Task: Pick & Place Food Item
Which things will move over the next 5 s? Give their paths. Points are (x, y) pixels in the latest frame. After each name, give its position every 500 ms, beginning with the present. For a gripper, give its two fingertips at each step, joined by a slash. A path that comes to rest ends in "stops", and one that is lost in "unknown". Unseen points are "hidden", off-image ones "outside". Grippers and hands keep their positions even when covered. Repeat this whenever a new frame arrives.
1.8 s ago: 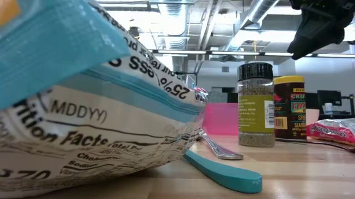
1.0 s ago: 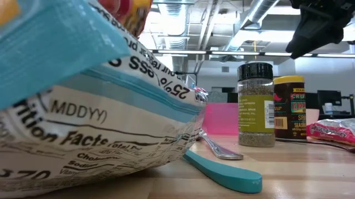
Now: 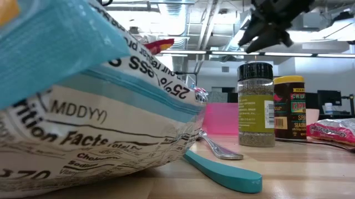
red ramen packet: (141, 46) (156, 48) (172, 50) (184, 51) (193, 50) (201, 49) (202, 48) (202, 47) (202, 46) (202, 49) (207, 70)
robot's left gripper: (135, 45)/(135, 45) (140, 57)/(140, 57) (153, 51)/(153, 51) (172, 51)/(172, 51) (182, 49)/(182, 49) (181, 50)/(181, 50) (181, 50)/(181, 50) (181, 50)/(181, 50) (182, 47)/(182, 47) (172, 40)/(170, 32) (148, 15)/(145, 3)
robot's right gripper: (239, 46)/(246, 53) (223, 44)/(228, 51) (215, 34)/(215, 45) (218, 27)/(216, 40) (211, 25)/(209, 44) (203, 22)/(198, 43) (203, 23)/(198, 42) (201, 29)/(199, 36) (200, 33)/(200, 33) (200, 43)/(200, 43) (202, 49)/(202, 49)

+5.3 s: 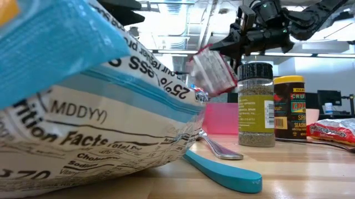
red ramen packet: (212, 71) (236, 81) (240, 95) (249, 99) (246, 104) (239, 109) (233, 113) hidden hidden hidden hidden
robot's left gripper: (146, 18)/(143, 8) (147, 26)/(145, 17) (148, 25)/(146, 15) (148, 25)/(146, 15) (148, 25)/(146, 15) (148, 25)/(146, 15) (148, 25)/(146, 15) (148, 25)/(146, 15) (142, 35)/(141, 25) (123, 52)/(122, 40) (59, 63)/(56, 48)
robot's right gripper: (209, 49)/(209, 49) (231, 74)/(231, 74) (235, 88)/(235, 88) (243, 82)/(243, 82) (231, 95)/(231, 95) (221, 100)/(221, 100) (220, 100)/(223, 101) (219, 97)/(224, 99) (228, 49)/(230, 58) (250, 41)/(249, 52) (248, 46)/(248, 55)

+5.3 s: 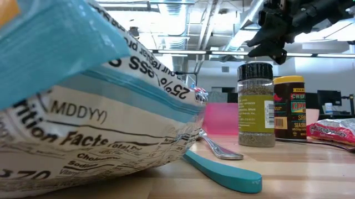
blue and white food pouch: (83, 101) (83, 101) (83, 101) (83, 101) (83, 101) (83, 101) (84, 101) (84, 101) (88, 100) (92, 99) (96, 98)
robot's left gripper: (60, 66)/(55, 53) (44, 90)/(38, 75) (38, 100)/(32, 85) (36, 104)/(29, 86) (31, 116)/(24, 101) (30, 118)/(22, 103) (29, 119)/(22, 103) (20, 115)/(10, 96) outside (15, 99)/(10, 89) (16, 100)/(16, 100)

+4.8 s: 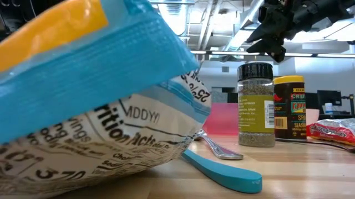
yellow and pink ramen packet: hidden hidden (69, 29) (97, 11) (123, 20) (136, 25) (144, 25) (156, 26) (166, 27) (170, 28) (170, 29)
blue and white food pouch: (94, 98) (98, 98) (103, 99) stops
robot's left gripper: (14, 100)/(14, 100) (24, 89)/(24, 89) outside outside outside outside outside outside stops
robot's right gripper: (247, 42)/(247, 51) (247, 41)/(247, 51) (246, 39)/(245, 49) (240, 33)/(240, 42) (228, 29)/(228, 38) (216, 35)/(215, 44) (209, 26)/(204, 36) (215, 17)/(202, 36) (210, 18)/(199, 35) (200, 22)/(188, 41) (197, 32)/(187, 48)

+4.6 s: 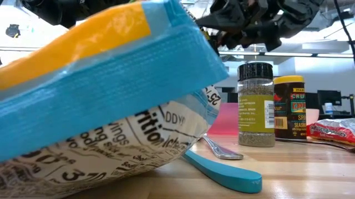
yellow and pink ramen packet: (170, 28) (170, 29) hidden hidden hidden hidden hidden hidden (237, 93) (239, 105) (240, 113)
robot's left gripper: outside outside outside outside (168, 12)/outside (166, 8)/outside (155, 8)/outside (152, 1)/outside (153, 4)/outside (153, 6)/outside (154, 9)/outside
robot's right gripper: (196, 23)/(185, 42) (196, 32)/(188, 47) (193, 38)/(189, 44) (192, 38)/(190, 43) (192, 40)/(191, 42) (193, 46)/(193, 47) (194, 57)/(194, 58) (214, 50)/(214, 50) (247, 81)/(247, 81) (250, 97)/(250, 97) (243, 102)/(244, 103)

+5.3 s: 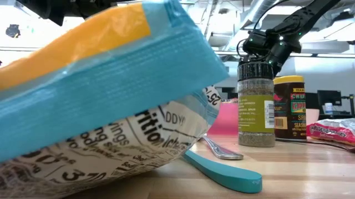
robot's left gripper: (155, 11)/outside (155, 15)/outside (143, 26)/(137, 11) (127, 45)/(123, 41) (119, 83)/(112, 84) (122, 100)/(110, 109) (122, 104)/(109, 115) (122, 117)/(108, 130) (134, 114)/(126, 124) (139, 113)/(134, 119) (139, 115)/(137, 118)
robot's right gripper: (243, 103)/(244, 104) (247, 94)/(250, 95) (248, 61)/(252, 65) (241, 36)/(243, 43) (241, 35)/(242, 40) stops

